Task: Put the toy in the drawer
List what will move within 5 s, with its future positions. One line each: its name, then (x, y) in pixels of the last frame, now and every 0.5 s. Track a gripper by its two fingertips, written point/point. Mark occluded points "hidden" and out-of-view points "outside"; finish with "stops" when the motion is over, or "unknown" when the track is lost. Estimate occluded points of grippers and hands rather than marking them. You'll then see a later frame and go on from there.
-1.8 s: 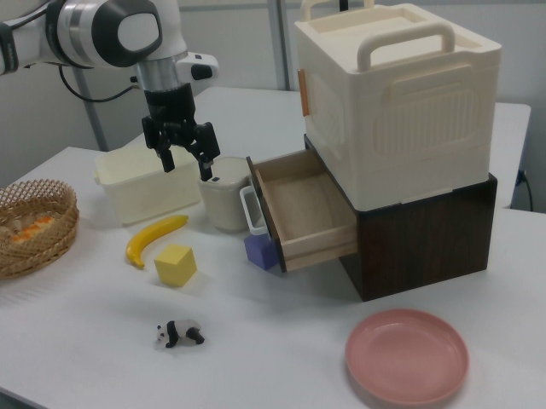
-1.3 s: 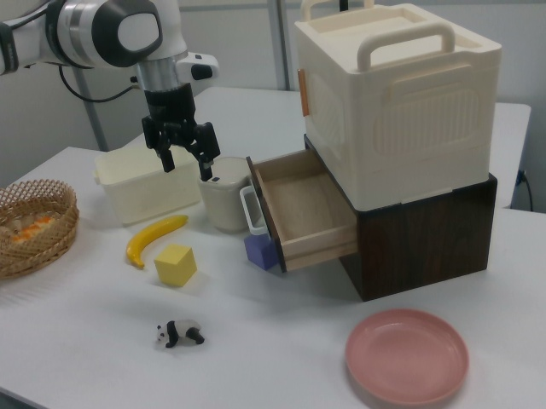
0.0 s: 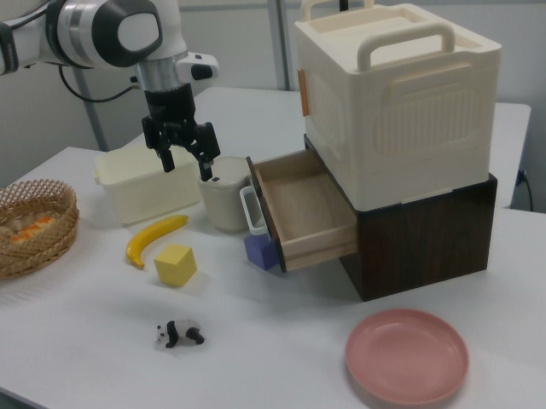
robot gripper: (169, 170)/(206, 179) (169, 170)/(206, 179) (169, 171)/(206, 179) (168, 171)/(206, 180) (166, 172)/(204, 181) (161, 175)/(199, 184) (152, 206)/(193, 214) (143, 236)/(187, 245) (141, 265)/(181, 276) (148, 283)/(178, 298) (156, 293)/(178, 311)

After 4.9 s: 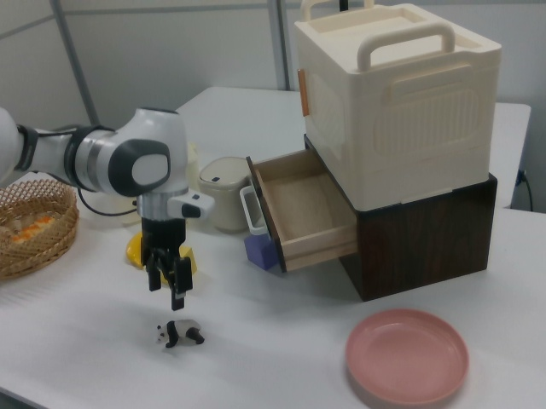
panda toy: (180, 332) (180, 330) (179, 328) (177, 312) (174, 282) (170, 253) (181, 193) (242, 178) (297, 183) (305, 207) (305, 210)
robot gripper: (154, 290)/(177, 308) (162, 303)/(180, 318) (170, 316)/(182, 328) (172, 306)/(181, 317) (169, 277)/(177, 287) (166, 247)/(173, 256) (175, 188)/(183, 196) (237, 173)/(244, 182) (292, 178)/(299, 187) (300, 202)/(307, 213) (260, 179)/(273, 194)

